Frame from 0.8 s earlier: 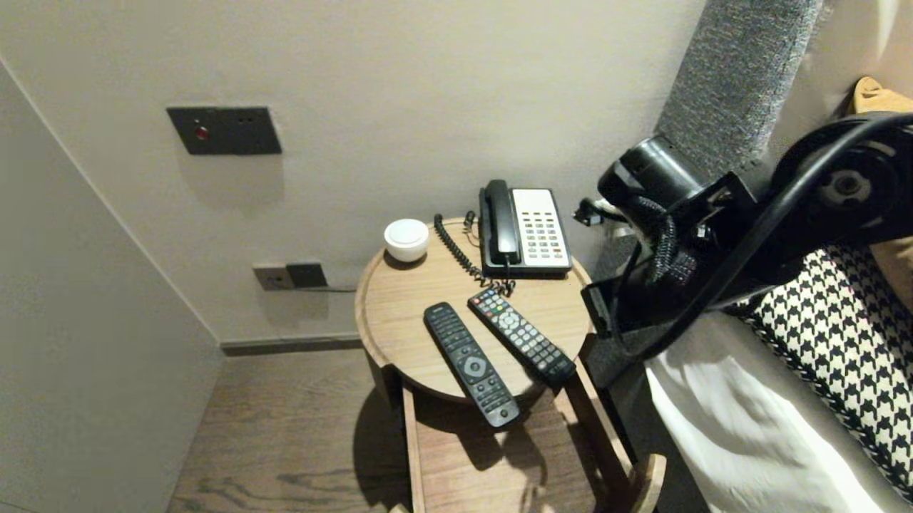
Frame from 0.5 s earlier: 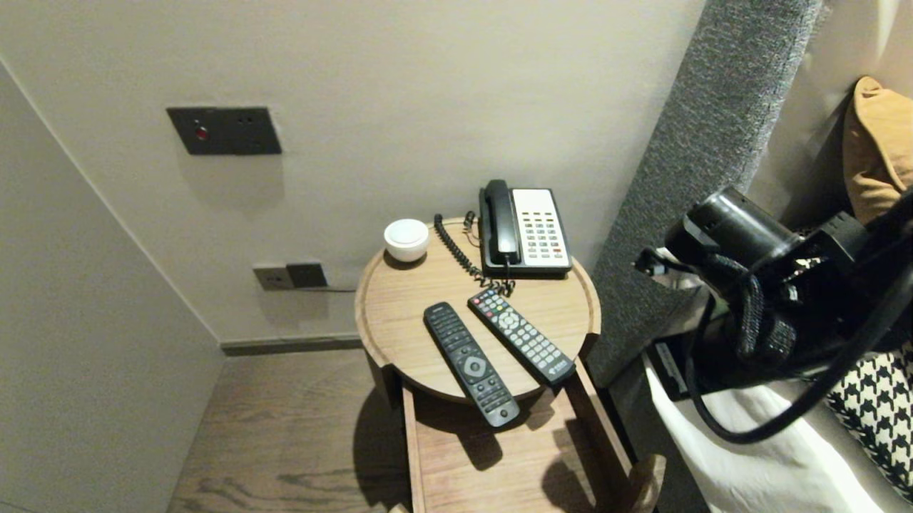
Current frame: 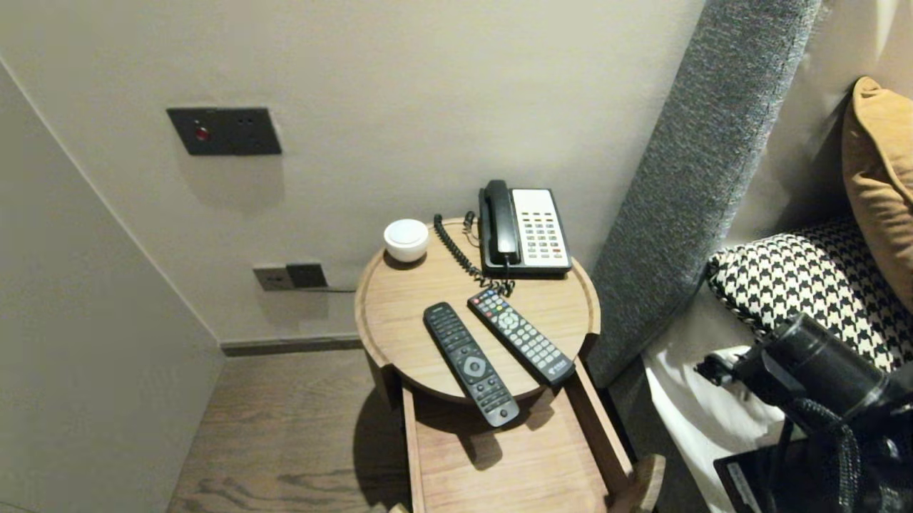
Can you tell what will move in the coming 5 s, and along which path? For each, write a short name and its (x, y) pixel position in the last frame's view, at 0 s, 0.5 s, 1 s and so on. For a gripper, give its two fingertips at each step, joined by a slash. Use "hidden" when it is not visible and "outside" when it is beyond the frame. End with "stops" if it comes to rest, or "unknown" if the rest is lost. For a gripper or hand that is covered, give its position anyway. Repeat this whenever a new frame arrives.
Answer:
curved wooden drawer: (514, 476) (514, 476) (513, 474) (512, 471) (511, 469) (499, 437) (490, 411) (483, 391) (480, 384) stops
robot's right gripper: (731, 481)/(734, 480) outside (693, 506)/(696, 506) (670, 495)/(673, 494) (651, 475)/(653, 474) (616, 440)/(619, 440) (589, 409)/(591, 409) (585, 389)/(587, 389) (580, 377)/(582, 376) (583, 375)/(585, 375) (648, 379)/(651, 379)

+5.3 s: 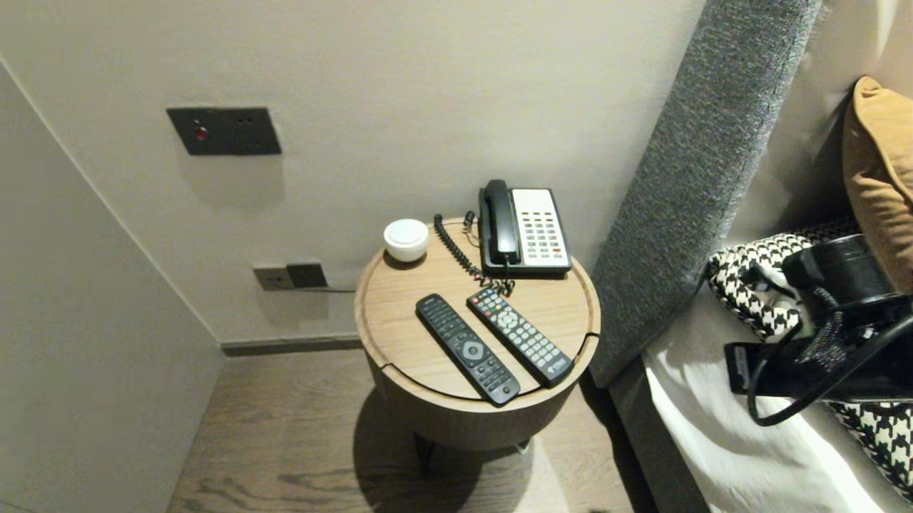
robot's right gripper: (735, 375)/(738, 376) (886, 383)/(891, 383) outside outside outside outside outside outside outside outside outside

